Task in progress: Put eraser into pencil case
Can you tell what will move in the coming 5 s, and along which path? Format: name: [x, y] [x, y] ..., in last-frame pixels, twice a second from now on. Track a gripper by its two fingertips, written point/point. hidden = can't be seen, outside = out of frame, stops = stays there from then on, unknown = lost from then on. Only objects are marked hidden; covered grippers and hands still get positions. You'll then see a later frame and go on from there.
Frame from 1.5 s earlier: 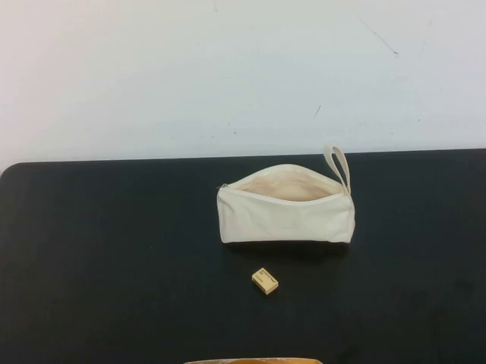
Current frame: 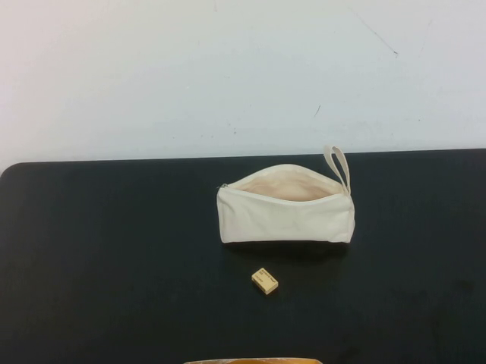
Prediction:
robot's left gripper: outside outside outside outside [127, 283]/[127, 283] [241, 253]/[241, 253] [253, 263]/[284, 289] [258, 268]/[288, 293] [268, 271]/[282, 284] [270, 273]/[287, 284] [316, 121]/[336, 132]

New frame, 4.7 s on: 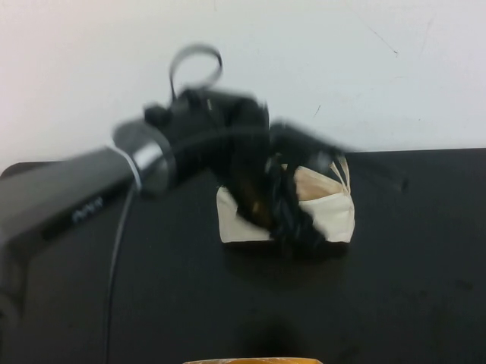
robot's left gripper: [288, 230]/[307, 241] [312, 136]/[330, 148] [287, 147]/[317, 164] [295, 65]/[297, 66] outside [271, 33]/[271, 33] [159, 122]/[160, 122] [76, 201]/[77, 201] outside outside outside

